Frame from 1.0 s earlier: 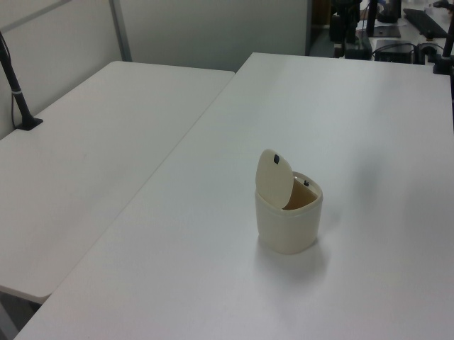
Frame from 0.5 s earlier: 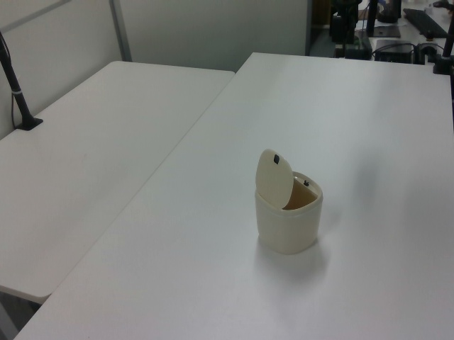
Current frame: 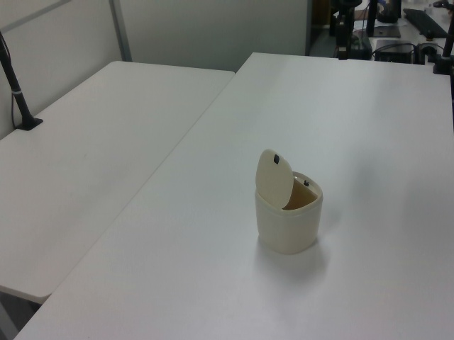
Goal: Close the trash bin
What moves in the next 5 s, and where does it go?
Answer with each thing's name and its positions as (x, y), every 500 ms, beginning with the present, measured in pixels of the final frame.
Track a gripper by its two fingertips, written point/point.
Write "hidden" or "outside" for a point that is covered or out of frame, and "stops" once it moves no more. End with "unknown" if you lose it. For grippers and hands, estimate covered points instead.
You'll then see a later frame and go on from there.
cream trash bin lid: (275, 179) (275, 179) (275, 179) (275, 179) (276, 180) (285, 182) (288, 189) (288, 192) stops
gripper: (346, 52)/(343, 60) (328, 82)/(328, 82) (289, 112)/(290, 112) (270, 142)/(270, 142) (268, 159)/(268, 159) (298, 160)/(299, 161) (309, 172)/(309, 172) (309, 180)/(309, 180) (304, 177)/(305, 177) (302, 112)/(305, 120) (337, 59)/(331, 73)

